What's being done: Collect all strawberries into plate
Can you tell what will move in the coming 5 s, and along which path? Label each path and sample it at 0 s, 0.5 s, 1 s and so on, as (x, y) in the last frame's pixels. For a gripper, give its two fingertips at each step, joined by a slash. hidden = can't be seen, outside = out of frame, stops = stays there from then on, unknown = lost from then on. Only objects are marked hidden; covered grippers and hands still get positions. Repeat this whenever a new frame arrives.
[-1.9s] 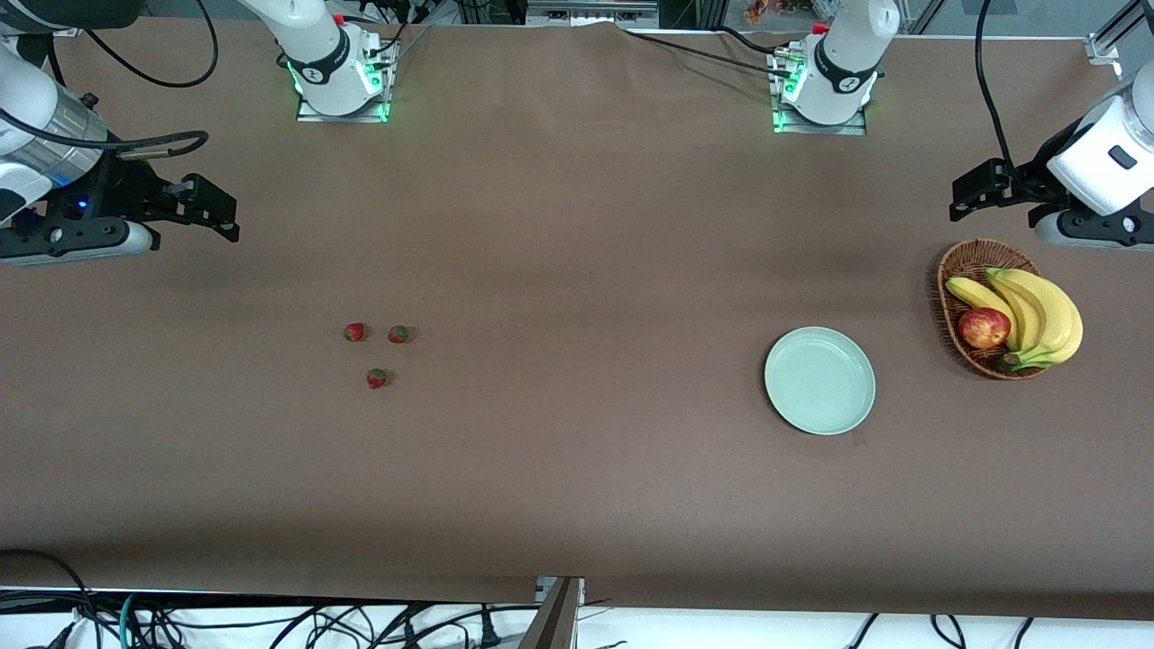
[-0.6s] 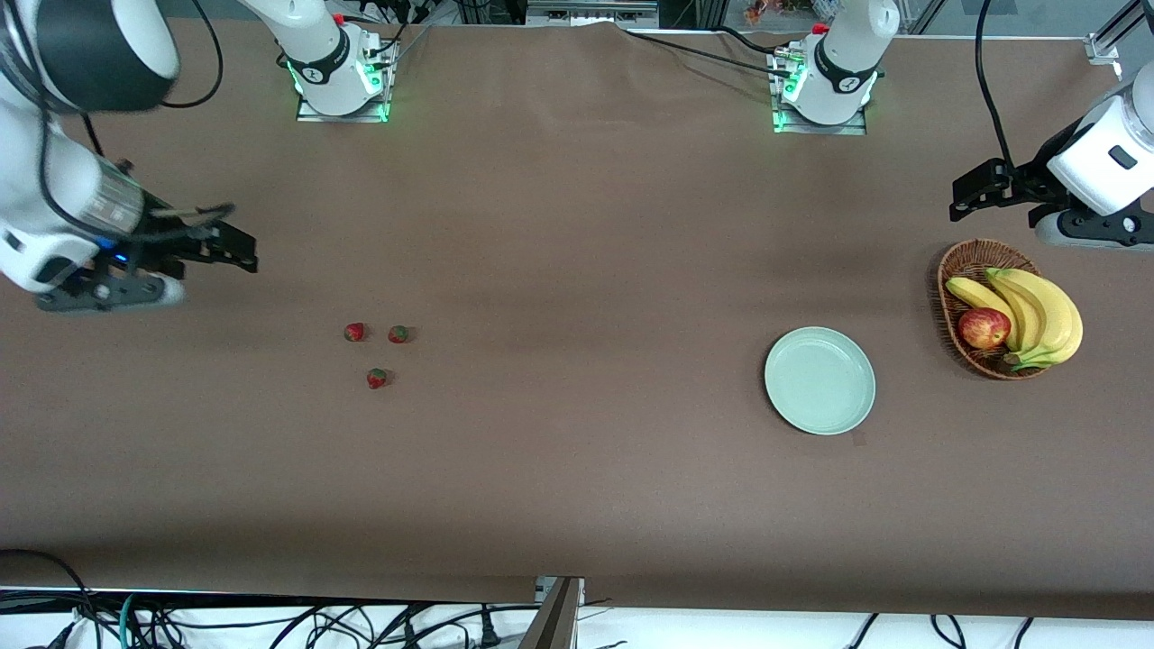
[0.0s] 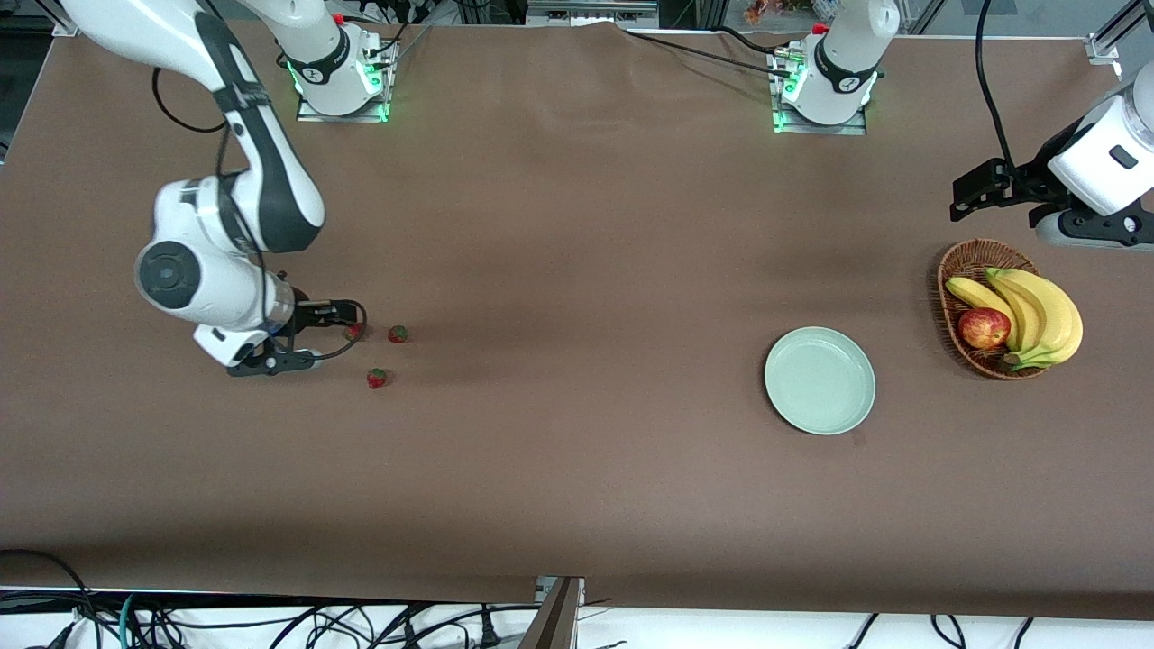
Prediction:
red strawberry: (355, 332) (355, 332) (355, 332) (355, 332) (355, 342) (417, 346) (546, 323) (638, 307) (643, 309) hidden (646, 310)
robot's left gripper: (953, 214)/(1025, 219) (954, 214)/(1026, 219) (954, 214)/(1026, 219) (954, 214)/(1026, 219) (955, 214)/(1027, 219) (955, 214)/(1028, 219) (956, 214)/(1028, 219) (956, 214)/(1028, 219) (956, 214)/(1028, 219) (952, 213)/(1023, 218) (849, 226)/(902, 237)
robot's right gripper: (298, 328)/(348, 323) (321, 322)/(364, 317) (332, 329)/(365, 326) (341, 332)/(357, 331) (338, 340)/(354, 339) (401, 343)/(419, 343) (554, 322)/(571, 324) (638, 300)/(654, 303) (629, 302)/(662, 309) (578, 322)/(621, 333) (429, 358)/(478, 359)

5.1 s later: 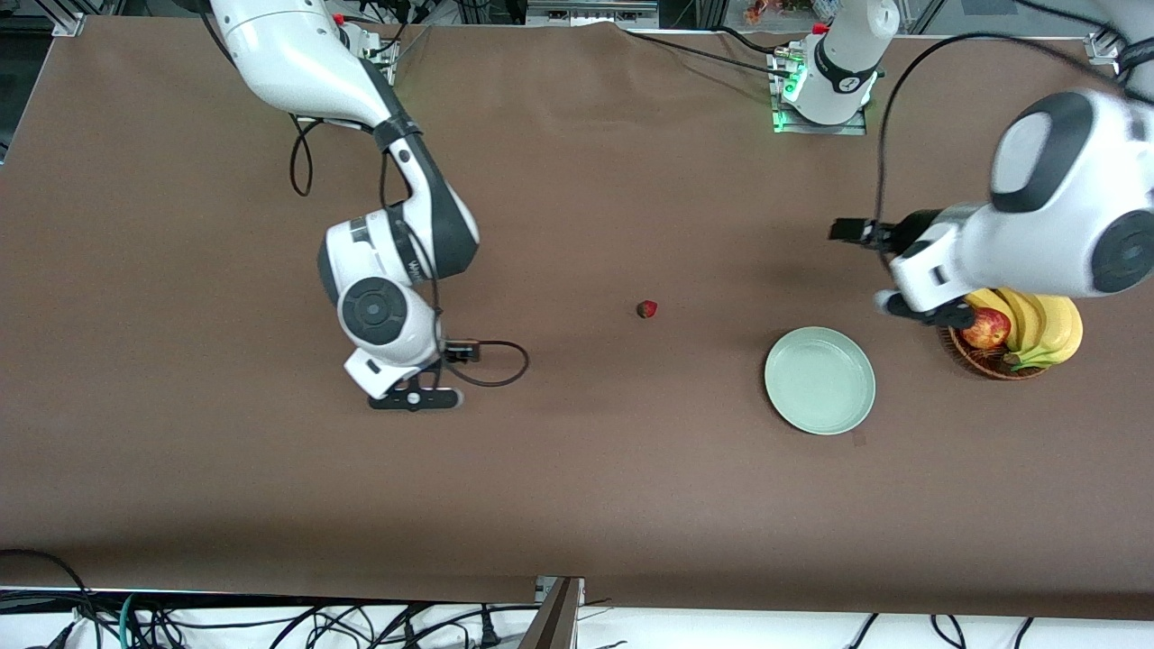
red strawberry: (646, 310) (646, 310) (646, 310) hidden hidden hidden hidden hidden hidden (829, 413) (835, 408)
red strawberry: hidden hidden (398, 334) (398, 334) (398, 334) (413, 341) hidden (572, 326) hidden hidden (647, 324)
robot's left gripper: (834, 231)/(886, 243) (700, 281)/(747, 301) (658, 294)/(702, 315) (623, 280)/(666, 296) (629, 291)/(672, 306) (628, 299)/(663, 311) (661, 310)/(676, 318) (747, 325)/(761, 338) (794, 326)/(805, 342) (790, 313)/(810, 349) (751, 295)/(778, 339)
robot's right gripper: (415, 359)/(464, 359) (372, 337)/(417, 339) (374, 328)/(413, 332) (380, 329)/(409, 332) (386, 331)/(402, 333) (400, 338)/(417, 340) (465, 330)/(482, 333) (530, 320)/(546, 325) (632, 318)/(646, 325) (630, 321)/(664, 337) (508, 348)/(558, 360)

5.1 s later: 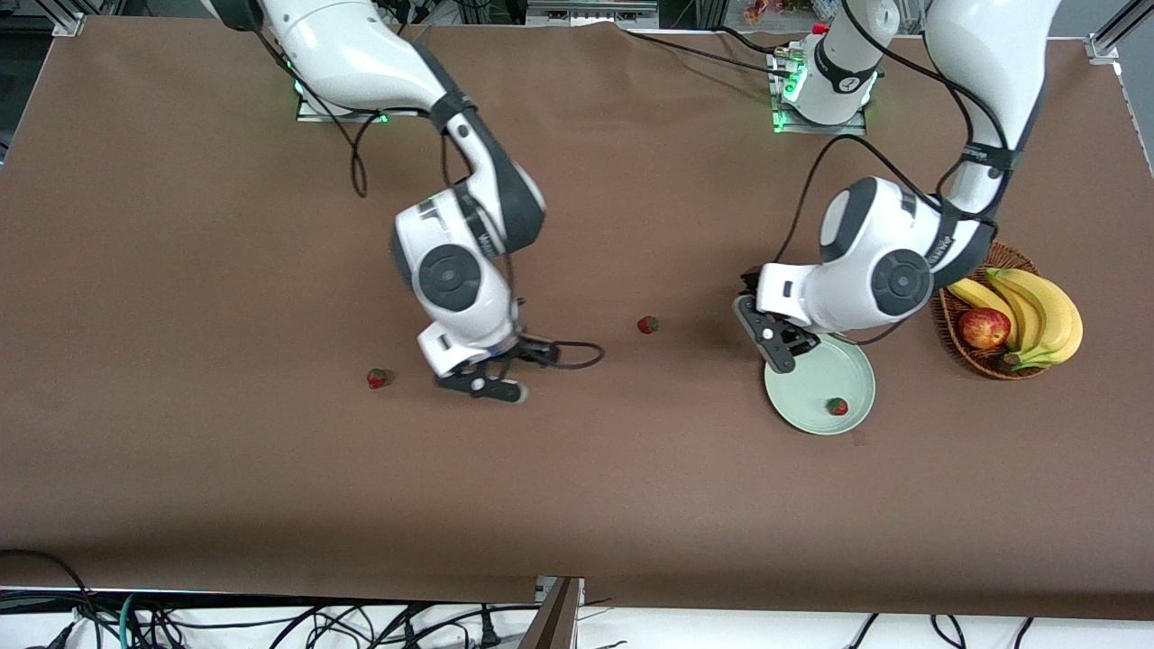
red strawberry: (647, 324) hidden hidden hidden hidden hidden hidden (784, 352) hidden hidden (851, 370)
red strawberry: (377, 379) hidden (377, 379) (377, 379) (377, 379) (388, 377) (442, 362) (553, 328) hidden hidden (622, 319)
robot's left gripper: (741, 293)/(770, 336) (646, 294)/(685, 324) (620, 295)/(661, 318) (627, 306)/(667, 329) (634, 315)/(657, 329) (660, 334)/(675, 344) (719, 342)/(733, 355) (775, 343)/(786, 359) (806, 347)/(815, 364) (789, 313)/(811, 358) (734, 300)/(760, 344)
robot's right gripper: (487, 353)/(538, 363) (363, 383)/(414, 377) (338, 387)/(380, 381) (349, 379)/(386, 375) (364, 374)/(384, 373) (368, 375)/(384, 373) (426, 359)/(443, 360) (549, 319)/(565, 323) (617, 308)/(638, 317) (583, 314)/(627, 333) (483, 270)/(539, 289)

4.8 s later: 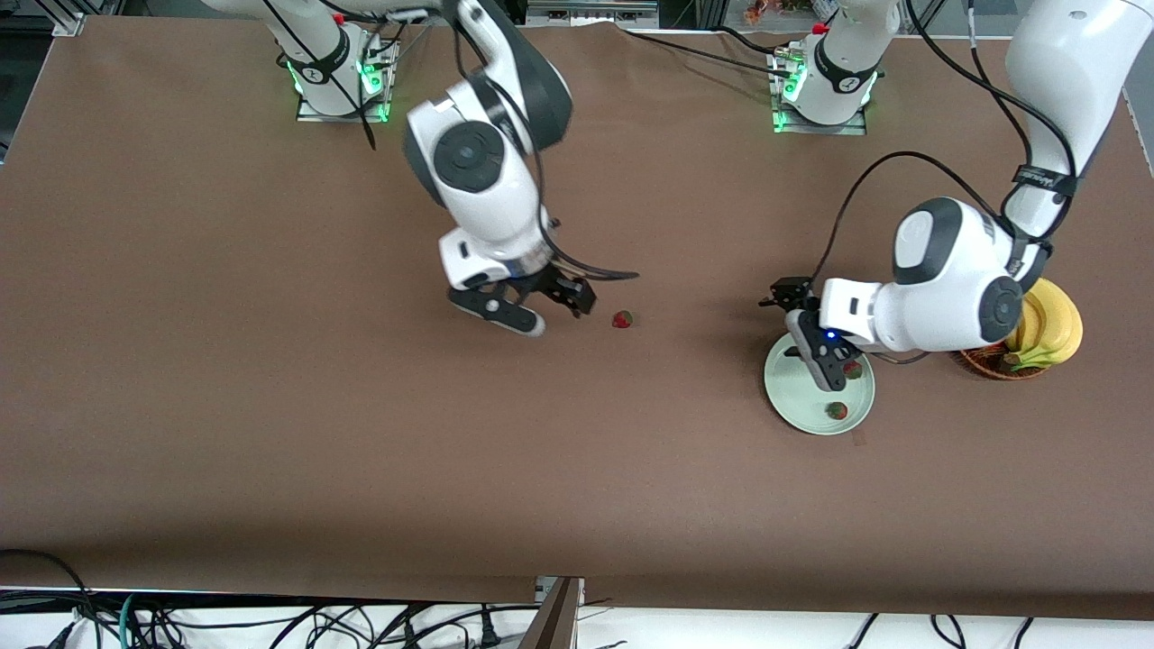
red strawberry: (622, 319) (622, 319) hidden hidden hidden hidden hidden hidden (793, 342) (813, 341) (831, 350)
robot's left gripper: (761, 304)/(785, 349) (675, 296)/(708, 335) (627, 308)/(664, 339) (615, 304)/(653, 332) (612, 303)/(642, 326) (617, 313)/(629, 322) (658, 330)/(671, 339) (730, 333)/(742, 346) (795, 331)/(803, 347) (806, 320)/(821, 358) (810, 299)/(829, 348)
robot's right gripper: (523, 291)/(574, 311) (385, 224)/(448, 235) (229, 188)/(299, 187) (164, 205)/(237, 201) (156, 211)/(229, 205) (142, 217)/(216, 214) (132, 229)/(209, 226) stops

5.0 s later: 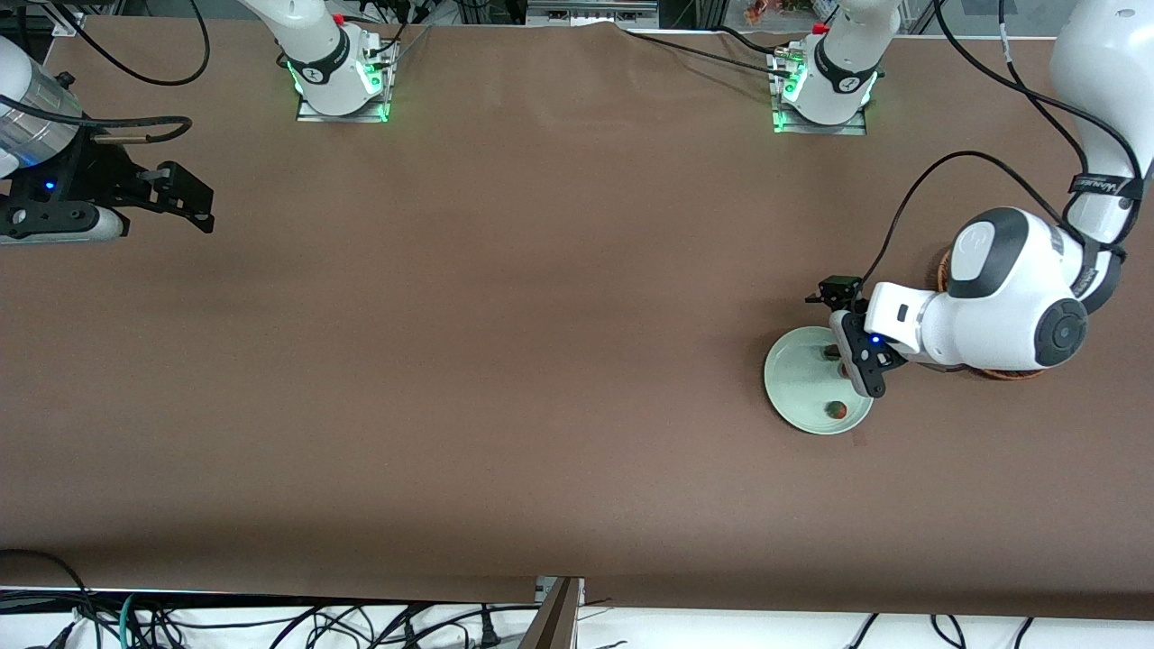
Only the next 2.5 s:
robot's left gripper: (809, 300)/(828, 348) (813, 269)/(847, 311) (783, 245)/(840, 267) (869, 271)/(937, 280) (912, 281)/(980, 284) (946, 294)/(1018, 290)

